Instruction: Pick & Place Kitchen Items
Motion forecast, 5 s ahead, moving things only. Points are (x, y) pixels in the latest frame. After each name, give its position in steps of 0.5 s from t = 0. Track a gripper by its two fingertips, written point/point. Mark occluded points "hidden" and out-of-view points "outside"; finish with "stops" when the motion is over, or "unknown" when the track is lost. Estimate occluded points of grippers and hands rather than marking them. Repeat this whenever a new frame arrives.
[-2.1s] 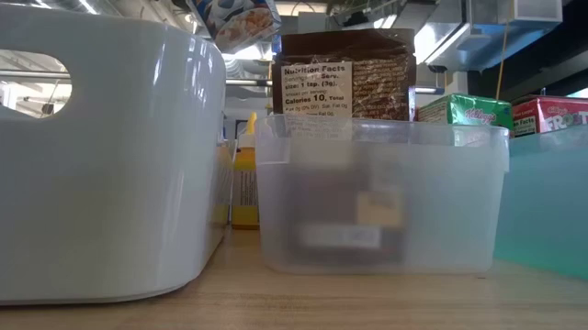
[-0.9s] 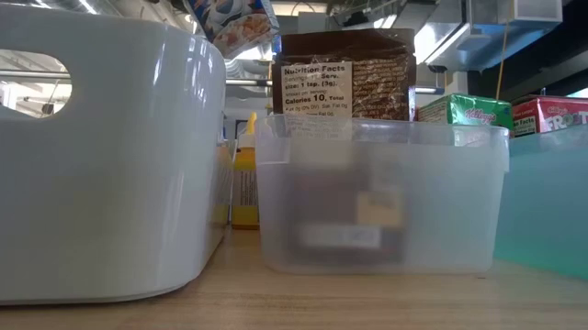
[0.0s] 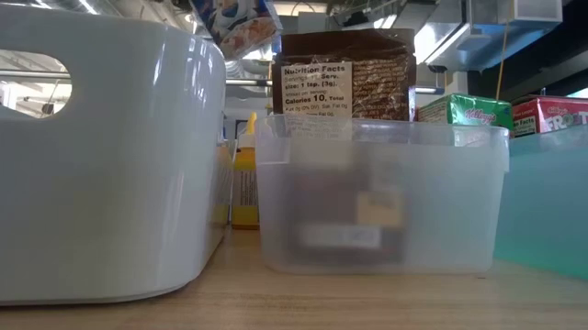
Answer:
blue Frosted Flakes cereal box: (235, 13) hidden hidden (559, 3) (582, 10) (575, 19) (553, 28) (542, 53) (532, 64) (520, 74) (506, 83)
robot's left gripper: outside outside outside outside outside (231, 2)/outside (231, 3)/outside (231, 3)/outside stops
robot's right gripper: outside outside outside outside outside outside outside outside (541, 4)/(510, 21) (533, 14)/(505, 30) (503, 38)/(482, 52)

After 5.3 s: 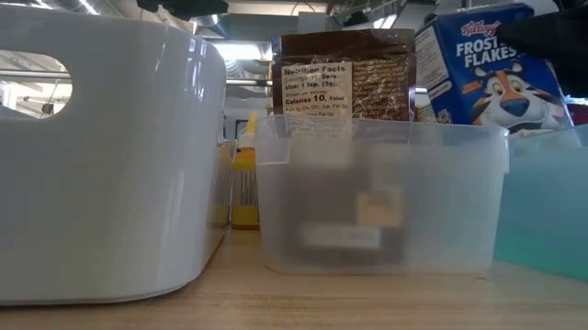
blue Frosted Flakes cereal box: (498, 89) (495, 93) (493, 97) (499, 106) (517, 125) (532, 139) stops
robot's left gripper: (229, 8)/outside (229, 8)/outside (229, 6)/outside (228, 3)/outside (228, 3)/outside (228, 7)/(215, 1) (226, 22)/(215, 21) (226, 21)/(215, 21) (223, 27)/(212, 28) stops
robot's right gripper: (493, 44)/(471, 60) (497, 40)/(466, 63) (484, 48)/(457, 70) (481, 53)/(455, 75) (486, 47)/(453, 74) (491, 14)/(455, 44) (499, 10)/(460, 31) outside outside outside outside

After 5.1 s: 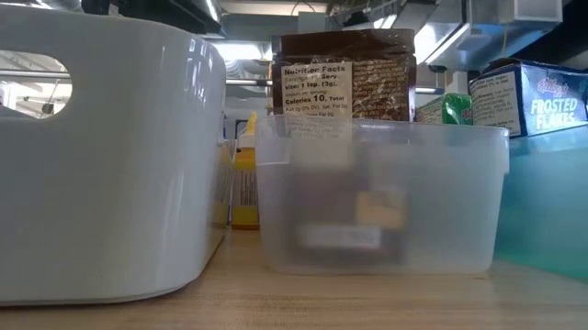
robot's left gripper: (222, 29)/(210, 30) (214, 24)/(206, 23) (130, 18)/outside outside outside outside outside outside outside outside outside

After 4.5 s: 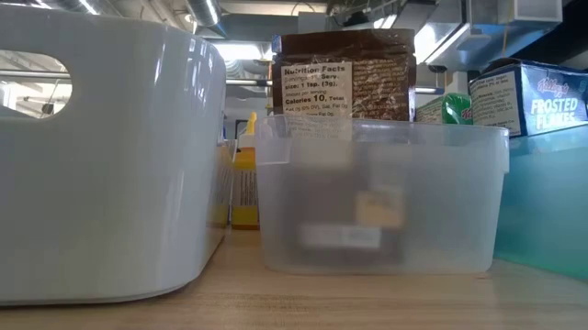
robot's left gripper: outside outside outside outside outside outside outside outside outside outside (322, 50)/(278, 48)

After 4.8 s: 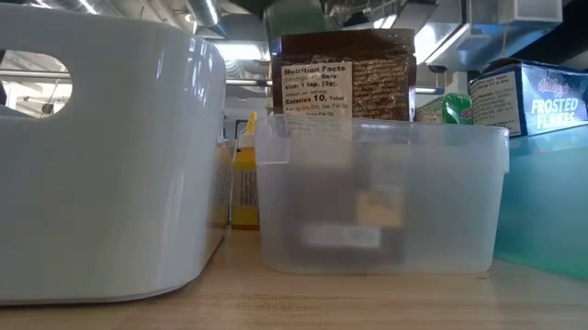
green spice jar: (298, 44) (300, 59) (298, 66) hidden hidden (285, 108) (280, 108) (279, 110) hidden hidden hidden
brown pouch with nutrition label: (345, 147) (345, 148) (338, 146) (330, 139) (324, 143) (322, 143) (321, 143) (321, 143) (320, 143) (318, 142) (311, 139)
clear plastic bin: (380, 194) (380, 194) (380, 194) (381, 194) (371, 193) stops
robot's left gripper: (321, 20)/(274, 17) (322, 65)/(278, 60) (319, 71)/(274, 63) (311, 113)/(269, 110) (309, 110)/(268, 110) (298, 106)/(257, 108) (296, 96)/(249, 102) (297, 97)/(250, 103) (299, 99)/(254, 104) (309, 98)/(259, 106) (297, 83)/(256, 98)

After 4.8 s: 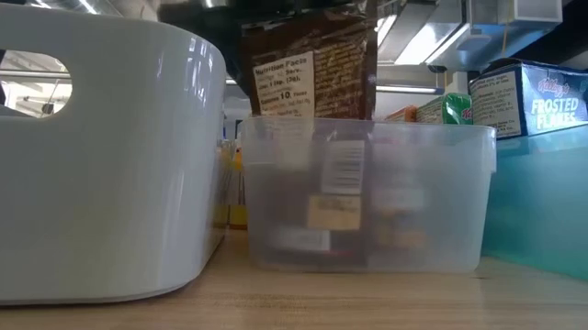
robot's left gripper: (312, 97)/(267, 109) (242, 60)/(202, 63) (189, 61)/(149, 41) (192, 102)/(162, 88) (201, 84)/(166, 65) (202, 105)/(176, 93) (202, 127)/(177, 116) (207, 131)/(185, 121) (205, 145)/(180, 137) (199, 152)/(179, 146) (195, 151)/(183, 148)

